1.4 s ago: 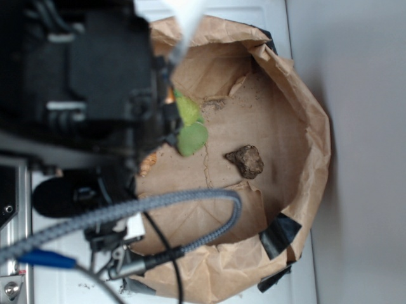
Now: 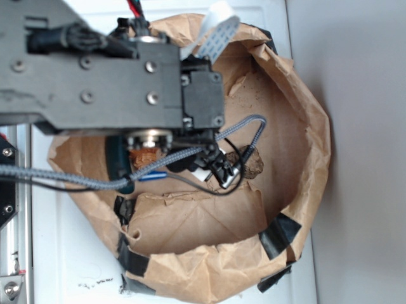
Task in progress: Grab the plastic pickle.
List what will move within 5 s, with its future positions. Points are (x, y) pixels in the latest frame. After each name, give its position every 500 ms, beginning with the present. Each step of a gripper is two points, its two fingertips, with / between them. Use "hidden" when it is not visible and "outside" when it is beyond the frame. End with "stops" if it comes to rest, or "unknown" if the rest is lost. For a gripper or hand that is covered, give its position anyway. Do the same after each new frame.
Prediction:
black robot gripper: (159, 95)/(182, 144) (153, 96)/(176, 144) (145, 98)/(167, 143) (128, 97)/(151, 141) (118, 100)/(138, 145) (118, 109)/(132, 156) (117, 118)/(125, 167) (142, 117)/(111, 159) (151, 132)/(105, 156) (157, 141)/(105, 153) (162, 143)/(110, 150)

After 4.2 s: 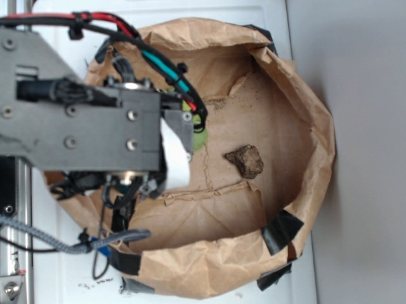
black robot gripper: (154, 140)/(102, 155) (159, 142)/(107, 152) (162, 143)/(111, 150) (163, 143)/(113, 149) (164, 143)/(116, 147) (158, 149)/(111, 153) (147, 149)/(102, 153) (142, 161)/(101, 162) (143, 174)/(103, 171) (161, 173)/(119, 170) (191, 165)/(147, 165)

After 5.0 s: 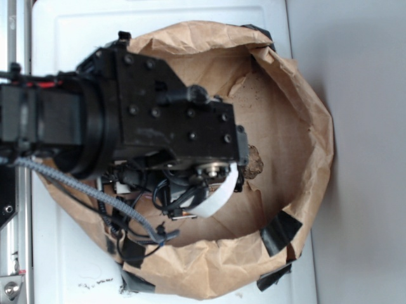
black robot gripper: (191, 165)/(147, 165) (177, 155)/(133, 156) (161, 159)/(118, 160) (145, 164)/(104, 164) (138, 172)/(99, 170) (140, 168)/(101, 167) (141, 166)/(101, 165) (139, 173)/(106, 169) (133, 177)/(110, 173) (132, 179)/(109, 174) (130, 180)/(108, 176)

